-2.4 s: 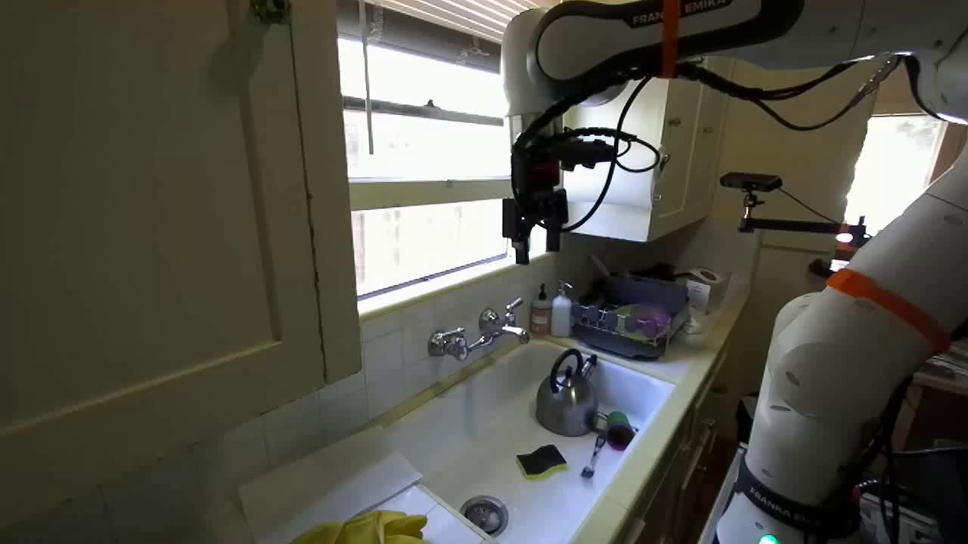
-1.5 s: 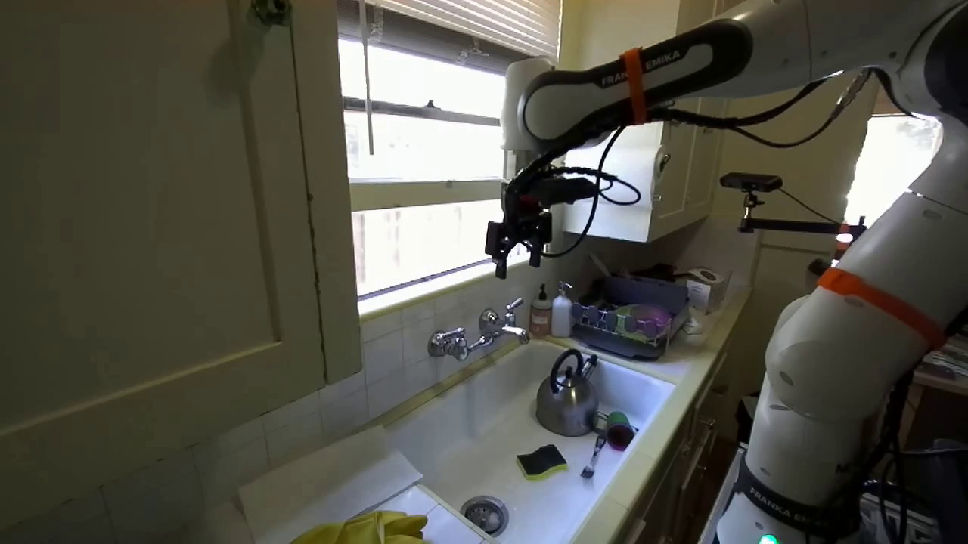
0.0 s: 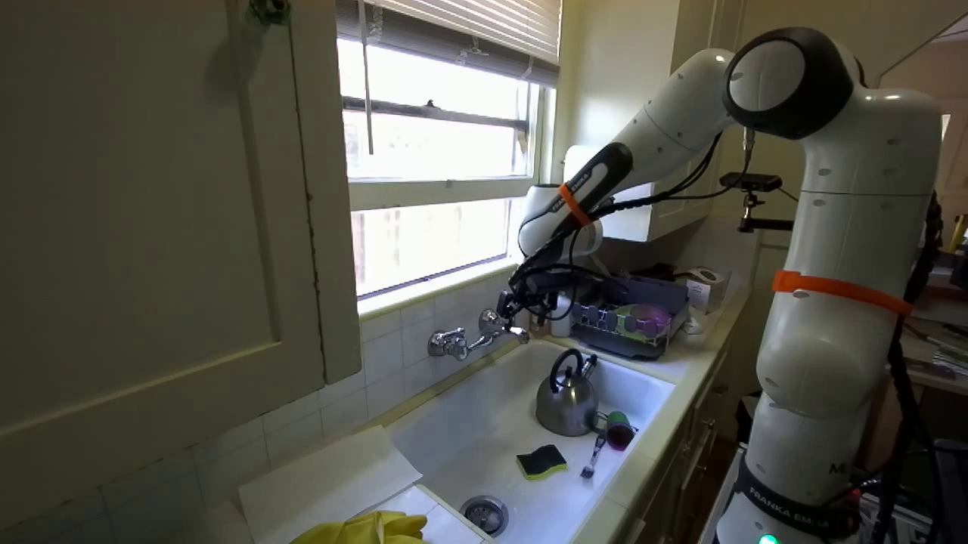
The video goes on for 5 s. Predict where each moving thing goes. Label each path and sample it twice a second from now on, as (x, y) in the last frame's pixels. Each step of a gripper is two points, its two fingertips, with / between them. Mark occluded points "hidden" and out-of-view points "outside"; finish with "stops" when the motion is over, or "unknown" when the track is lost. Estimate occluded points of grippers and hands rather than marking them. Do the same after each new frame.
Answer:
chrome faucet spout: (499, 337) (499, 337) (494, 338) (488, 340) (482, 342) stops
gripper: (539, 325)/(509, 331) (524, 329)/(494, 334) (517, 333)/(487, 338) (507, 335)/(478, 342) (495, 337)/(464, 344) (485, 339)/(453, 346) (487, 343)/(459, 356) (531, 352)/(504, 365) (569, 360)/(542, 372) (568, 360)/(541, 372) (554, 370)/(534, 387)

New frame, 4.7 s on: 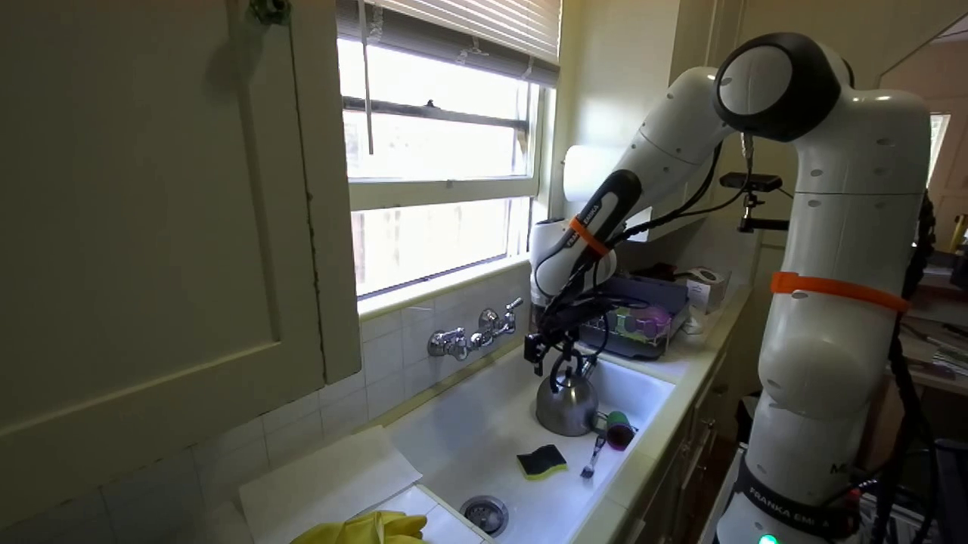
yellow and dark green sponge: (541, 462) (541, 462) (541, 462) (541, 462) (541, 462) (541, 462) (541, 462) (541, 461) (544, 456) (560, 452) (572, 454)
gripper: (566, 360)/(540, 374) (549, 388)/(535, 409) (548, 416)/(542, 440) (544, 418)/(539, 441) (542, 425)/(538, 449) (537, 436)/(539, 461) (535, 446)/(539, 471) (533, 457)/(535, 472) (535, 454)/(536, 458) (554, 456)/(555, 460) (575, 454)/(576, 457)

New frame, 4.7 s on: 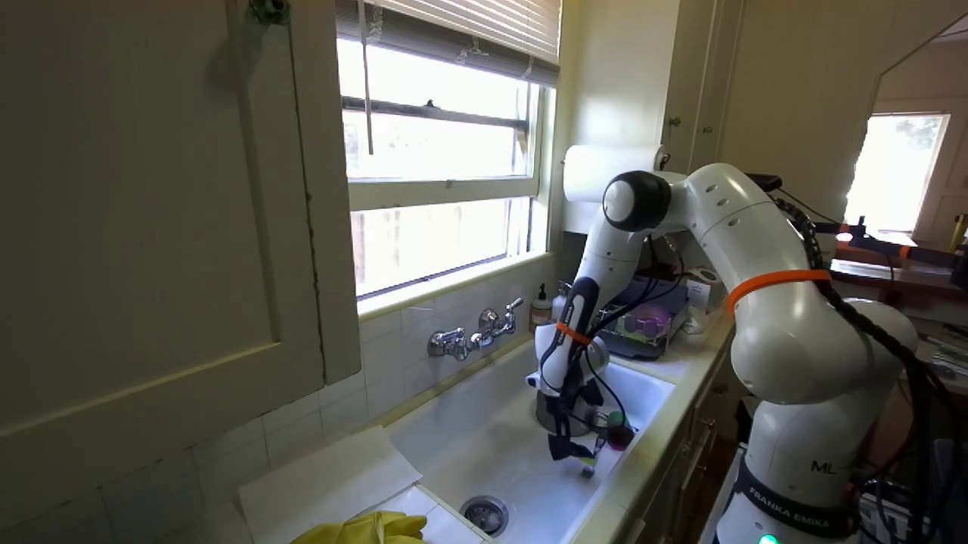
yellow and dark green sponge: (570, 452) (573, 456) (575, 461) (571, 467) (562, 474) (558, 478) (561, 487) (569, 503) (561, 517) (546, 524) (527, 522)
gripper: (565, 454)/(566, 458) (581, 456)/(582, 458) (579, 463)/(580, 465) (575, 473)/(577, 475) (563, 481)/(565, 482) (551, 484)/(553, 485) (557, 497)/(559, 498) (571, 513)/(573, 514) (561, 527)/(563, 529) (546, 537)/(548, 539) (520, 540)/(522, 542)

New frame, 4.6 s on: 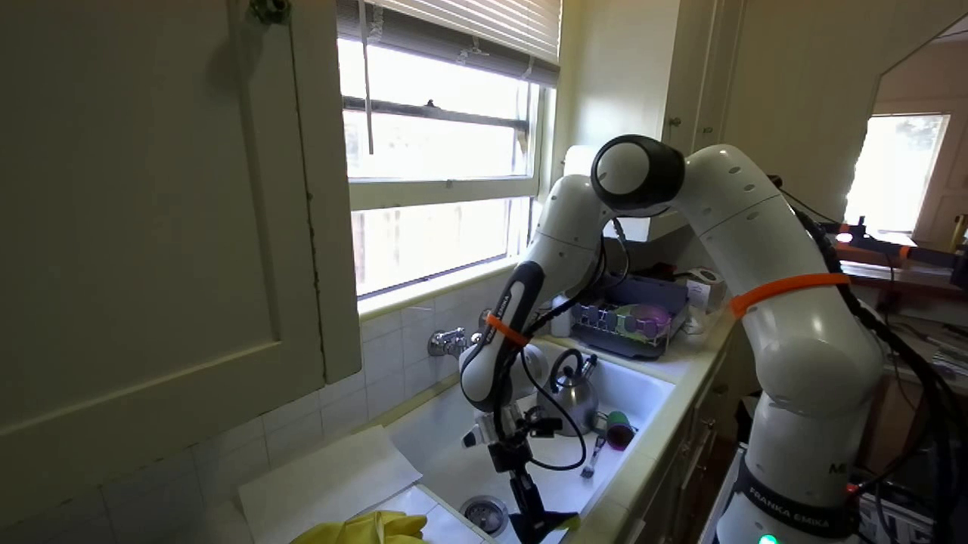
yellow and dark green sponge: (543, 526) (522, 520) (502, 515) (482, 509) (461, 502) (462, 503) (489, 523) (529, 531) (552, 512) (570, 492) (586, 472)
gripper: (541, 537)/(544, 539) (516, 541)/(518, 542) (499, 531)/(501, 533) (474, 518)/(475, 521) (455, 510)/(455, 513) (453, 512)/(453, 514) (481, 535)/(482, 538) (527, 542)/outside (552, 520)/(552, 523) (573, 498)/(573, 501) (588, 479)/(588, 482)

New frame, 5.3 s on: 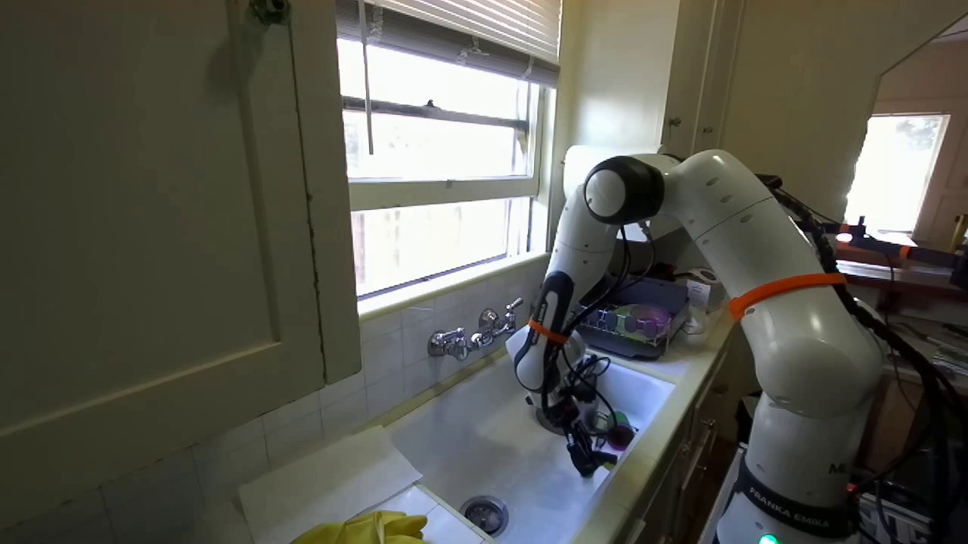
yellow and dark green sponge: (594, 461) (593, 452) (578, 452) (570, 464) (567, 470) (567, 470) (565, 469) (552, 464) (534, 459) (521, 458) (518, 458)
metal fork: (594, 455) (594, 455) (594, 455) (594, 455) (594, 455) (594, 455) (595, 455) (593, 457) (584, 460) (575, 463) (571, 465)
gripper: (595, 467)/(595, 470) (594, 458)/(594, 461) (576, 450)/(574, 459) (562, 438)/(554, 460) (564, 452)/(557, 472) (561, 463)/(558, 468) (555, 472)/(555, 472) (543, 469)/(543, 469) (520, 465)/(520, 466) (509, 463)/(509, 463) (507, 460)/(507, 460)

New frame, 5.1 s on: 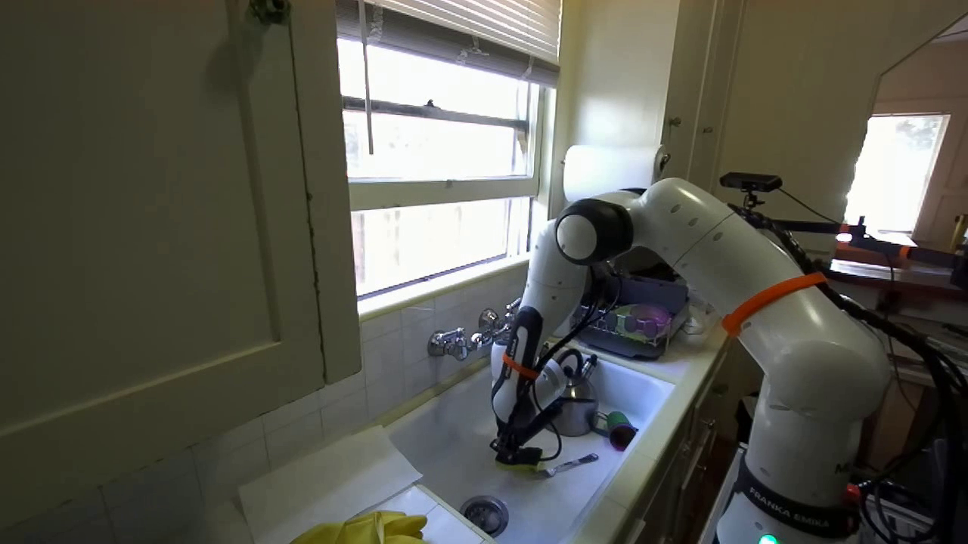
gripper: (511, 462)/(511, 462) (533, 465)/(533, 465) (539, 456)/(539, 456) (534, 466)/(533, 466) (530, 461)/(530, 462) (525, 450)/(525, 451) (521, 452)/(520, 452) (520, 452)/(519, 452) (520, 450)/(520, 450) (515, 449)/(515, 449) (512, 447)/(512, 447)

